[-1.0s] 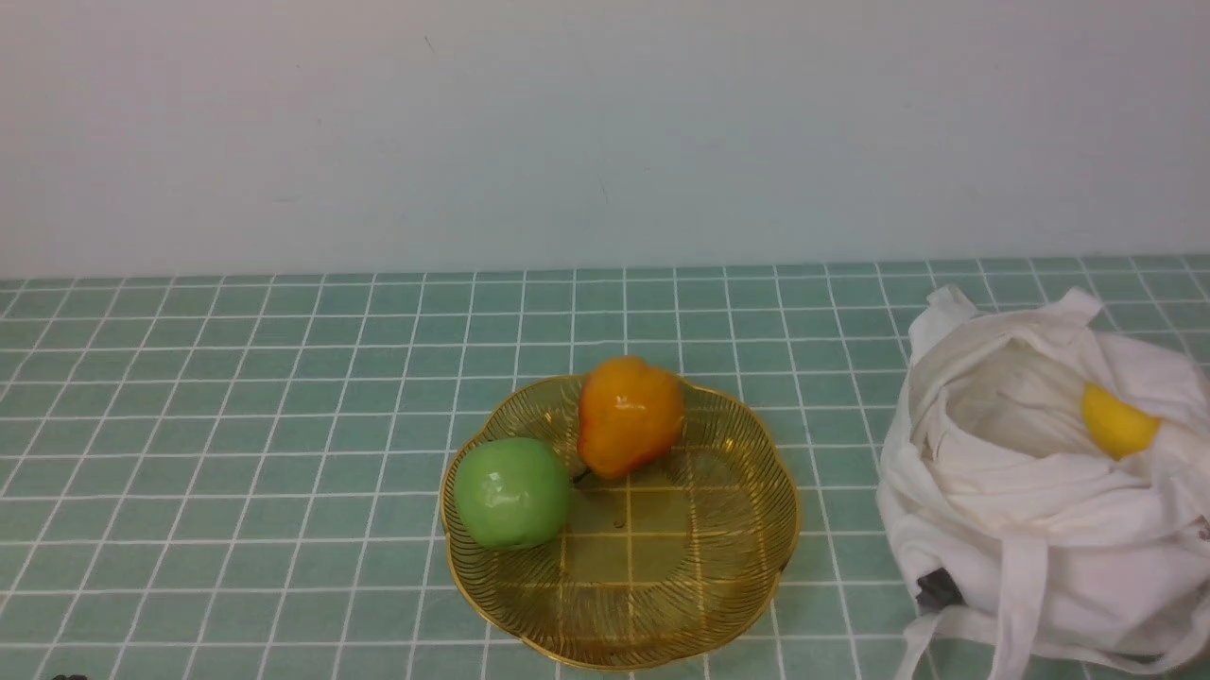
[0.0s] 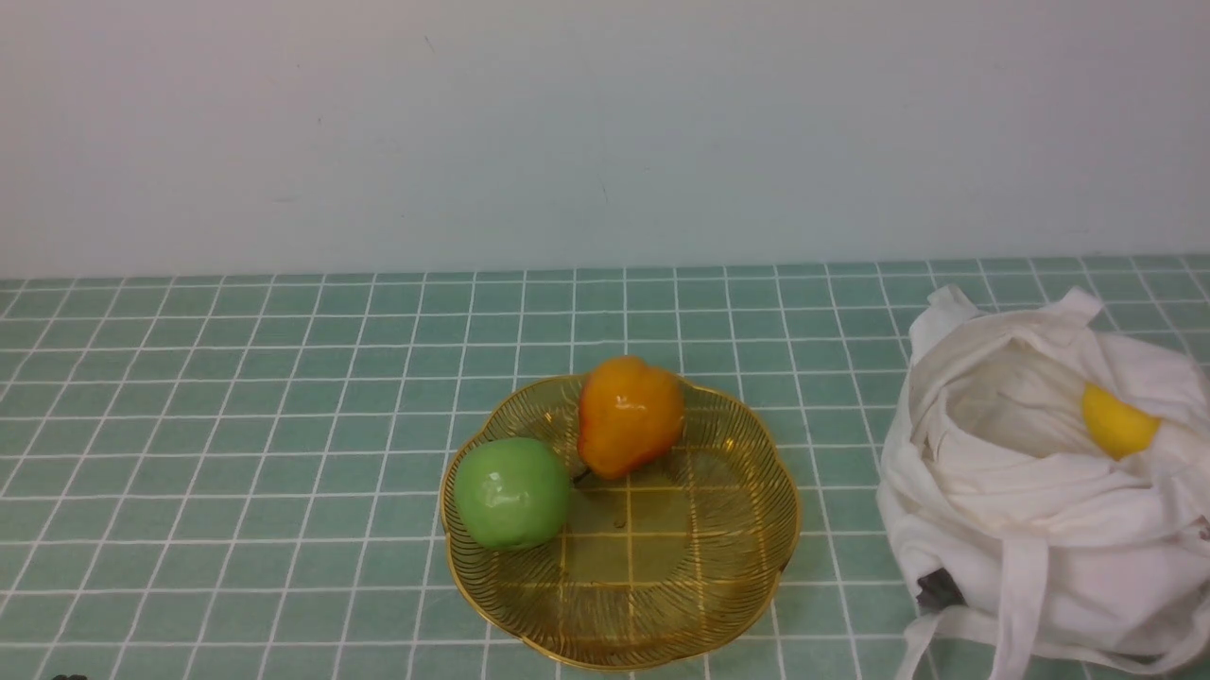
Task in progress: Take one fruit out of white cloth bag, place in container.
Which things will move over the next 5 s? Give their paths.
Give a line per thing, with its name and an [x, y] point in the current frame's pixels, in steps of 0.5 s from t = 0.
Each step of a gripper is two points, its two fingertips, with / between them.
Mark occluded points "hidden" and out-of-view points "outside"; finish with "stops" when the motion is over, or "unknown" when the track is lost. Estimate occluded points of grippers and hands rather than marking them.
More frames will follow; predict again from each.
yellow lemon: [1127, 423] [1127, 423] [1127, 423] [1127, 423] [1127, 423] [1130, 409] [1138, 395] [1116, 391] [1074, 392] [997, 405] [783, 467]
robot's right gripper: outside outside outside outside [1064, 428]/[1065, 428] [1147, 391]/[1154, 389] [1091, 373]/[1165, 353] [1096, 403]/[1186, 381] [1076, 391]/[1156, 377] [966, 340]/[1042, 340] [709, 429]/[773, 417]

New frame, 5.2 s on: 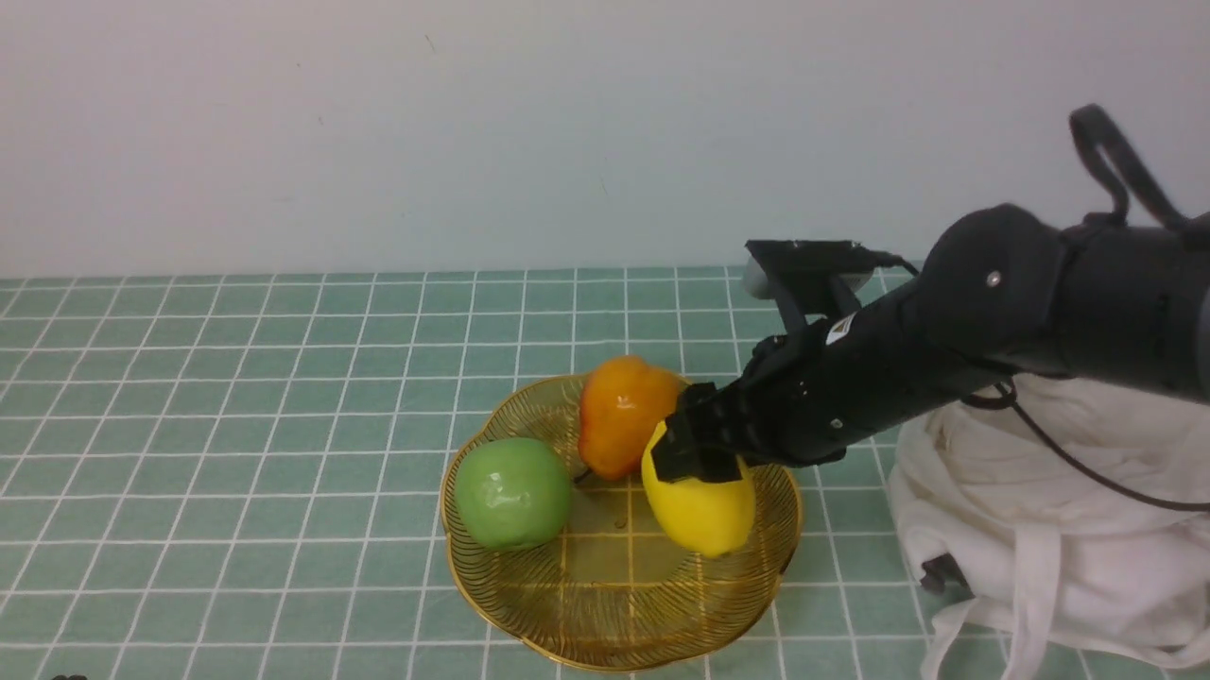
yellow lemon: [698, 491] [672, 520] [650, 527] stops
robot's right gripper: [667, 463]/[730, 451] [650, 465]/[733, 446] [944, 150]/[948, 149] outside outside outside outside outside stops

